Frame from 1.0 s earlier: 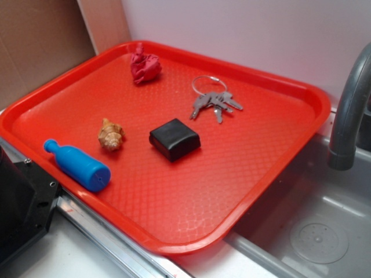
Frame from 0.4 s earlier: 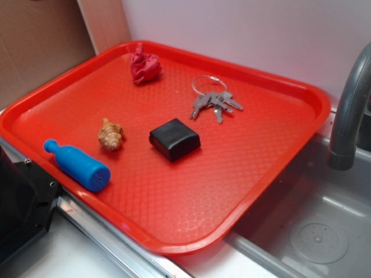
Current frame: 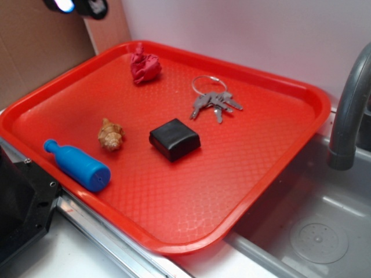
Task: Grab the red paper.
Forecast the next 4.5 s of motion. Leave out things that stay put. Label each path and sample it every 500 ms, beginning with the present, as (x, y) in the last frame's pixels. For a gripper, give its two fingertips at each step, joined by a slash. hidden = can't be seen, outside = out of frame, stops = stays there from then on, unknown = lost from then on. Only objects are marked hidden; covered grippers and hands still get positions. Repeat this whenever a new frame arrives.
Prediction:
crumpled red paper: (145, 67) (145, 67) (145, 67) (145, 67) (145, 67) (146, 67) (153, 67) (157, 71) (139, 79) (118, 80)
black robot gripper: (65, 11)/(96, 17) (111, 36)/(141, 48) (109, 43)/(138, 55) (110, 43)/(139, 56) (117, 47)/(145, 60) (131, 55)/(158, 68) (146, 62)/(171, 77) (153, 72)/(176, 87) (139, 80)/(160, 94) (119, 82)/(140, 96)

